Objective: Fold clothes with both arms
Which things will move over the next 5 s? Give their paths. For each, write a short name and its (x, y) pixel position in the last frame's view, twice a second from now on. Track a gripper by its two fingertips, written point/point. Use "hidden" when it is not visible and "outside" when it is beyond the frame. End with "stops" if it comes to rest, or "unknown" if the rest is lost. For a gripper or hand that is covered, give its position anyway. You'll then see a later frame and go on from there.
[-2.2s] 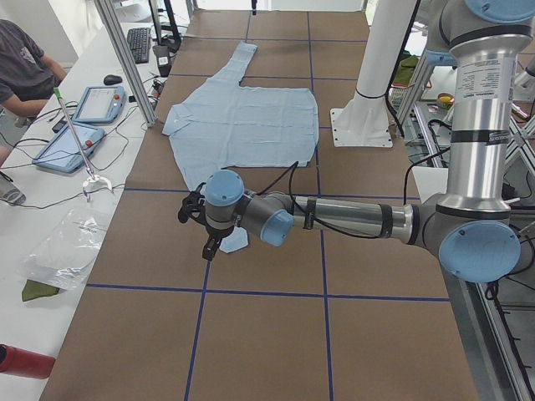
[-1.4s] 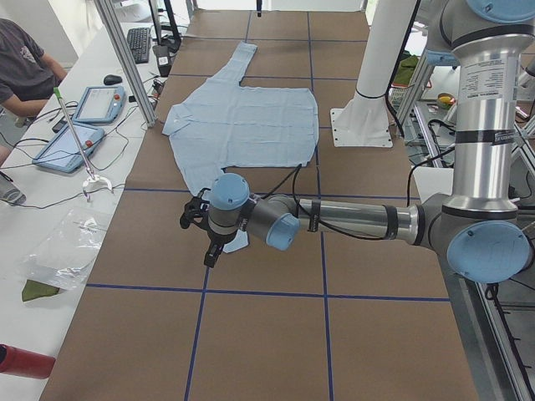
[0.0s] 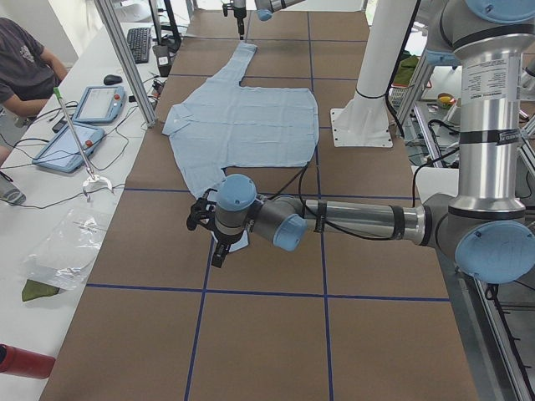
robot's left gripper: (219, 261)/(230, 236) (218, 260)/(230, 235) (218, 259)/(230, 233) (217, 258)/(229, 232) (217, 253)/(229, 228) (216, 250)/(229, 225) stops
robot's right gripper: (242, 39)/(240, 33) (243, 44)/(241, 38) (244, 44)/(242, 39) (243, 43)/(243, 42) (237, 42)/(237, 42) (238, 54)/(238, 54) (233, 78)/(233, 78) (218, 98)/(218, 98) (217, 115)/(217, 115) (218, 121)/(218, 121) (219, 125)/(221, 124)

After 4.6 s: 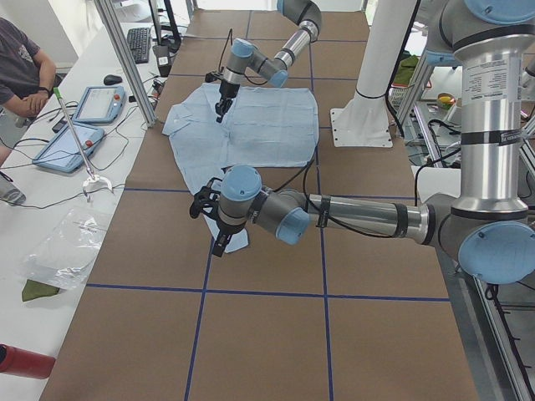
robot's left gripper: (219, 250)/(232, 225) (221, 252)/(233, 227) (218, 252)/(224, 228) (222, 253)/(225, 230) (229, 251)/(230, 234) (230, 253)/(231, 241) (228, 254)/(229, 242) (227, 253)/(228, 241) (227, 254)/(228, 242) (228, 246)/(228, 246) (220, 201)/(220, 201)
robot's right gripper: (219, 122)/(219, 122) (219, 127)/(223, 125) (219, 121)/(229, 117) (236, 92)/(245, 89) (238, 79)/(248, 75) (239, 78)/(248, 74) (239, 78)/(248, 74) (239, 77)/(248, 74) (240, 78)/(249, 74) (240, 77)/(249, 74) (239, 72)/(248, 68)

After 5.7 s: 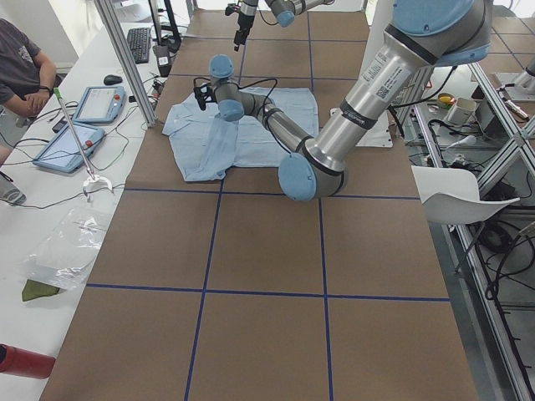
robot's left gripper: (223, 110)/(223, 110) (231, 85)/(230, 85) (232, 83)/(231, 81) (238, 77)/(232, 63) (248, 96)/(243, 76) (247, 102)/(244, 82) (246, 106)/(242, 85) (245, 108)/(241, 87) (245, 108)/(241, 88) (246, 109)/(241, 88) (262, 130)/(257, 111)
robot's right gripper: (236, 50)/(242, 44) (241, 43)/(246, 38) (242, 43)/(247, 39) (246, 49)/(251, 44) (267, 72)/(274, 68) (293, 89)/(300, 85) (300, 91)/(308, 86) (303, 92)/(310, 88) (306, 92)/(309, 91) (307, 90)/(307, 90) (311, 86)/(311, 86)

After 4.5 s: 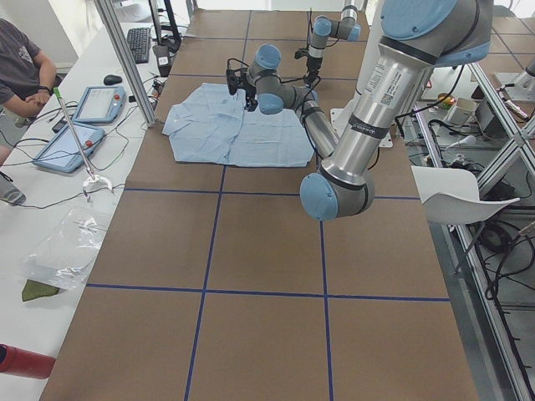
light blue shirt: (242, 126) (243, 126) (244, 125) (244, 125) (245, 125) (245, 124) (249, 123) (252, 122) (255, 121) (251, 122) (247, 122)
robot's left gripper: (246, 109)/(242, 88) (262, 131)/(257, 111) (293, 161)/(287, 144) (305, 166)/(300, 153) (307, 165)/(303, 156) (307, 166)/(305, 161) (306, 163)/(306, 163) (312, 157)/(312, 157) (330, 145)/(330, 145) (325, 131)/(325, 131) (296, 121)/(296, 121)
robot's right gripper: (307, 90)/(307, 90) (311, 86)/(311, 86) (314, 86)/(314, 86) (314, 85)/(314, 85) (314, 85)/(314, 85) (314, 85)/(314, 85) (314, 84)/(314, 84) (317, 82)/(317, 82) (323, 81)/(323, 81) (316, 73)/(316, 73) (299, 60)/(299, 60)

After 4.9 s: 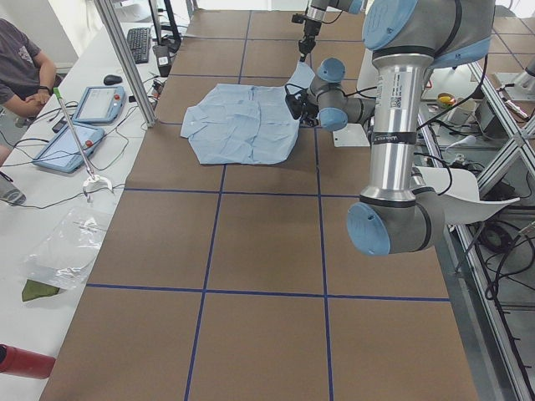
light blue shirt: (247, 122) (242, 122) (238, 122) (234, 123) (231, 123) (229, 124) stops
robot's left gripper: (301, 122)/(301, 122) (280, 120)/(280, 120) (252, 123)/(252, 123) (229, 135)/(229, 135) (216, 143)/(216, 143) (206, 149)/(206, 149) (201, 152)/(201, 152) (198, 155)/(198, 155) stops
robot's right gripper: (301, 62)/(301, 62) (291, 52)/(291, 52) (281, 54)/(281, 54) (260, 61)/(260, 61) (240, 64)/(240, 64) (229, 69)/(229, 69) (224, 74)/(224, 74) (221, 78)/(221, 78) (221, 78)/(221, 78) (220, 79)/(220, 79) (216, 82)/(221, 79)

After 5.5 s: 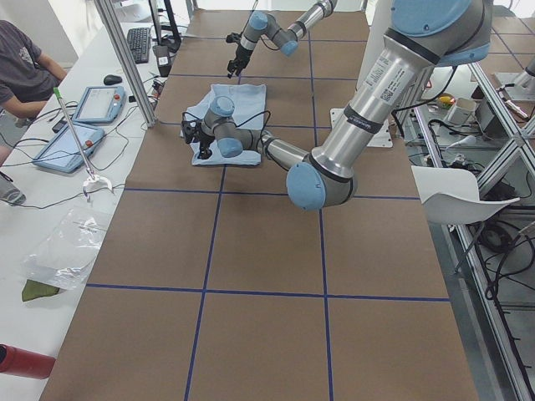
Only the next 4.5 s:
light blue shirt: (227, 125) (227, 125) (227, 125) (227, 125) (227, 125) (239, 119) (259, 109) (272, 106) (283, 106) (294, 105)
robot's left gripper: (199, 158)/(195, 143) (200, 158)/(196, 144) (200, 158)/(196, 144) (200, 158)/(196, 144) (200, 158)/(196, 143) (200, 157)/(196, 142) (202, 150)/(198, 135) (221, 142)/(216, 126) (253, 137)/(247, 123) (277, 142)/(270, 129)
robot's right gripper: (228, 78)/(235, 76) (250, 83)/(257, 81) (254, 86)/(261, 84) (257, 87)/(262, 84) (260, 86)/(260, 86) (270, 79)/(270, 79) (306, 76)/(307, 76) (342, 75)/(342, 75) (340, 73)/(344, 69) (300, 67)/(310, 63)

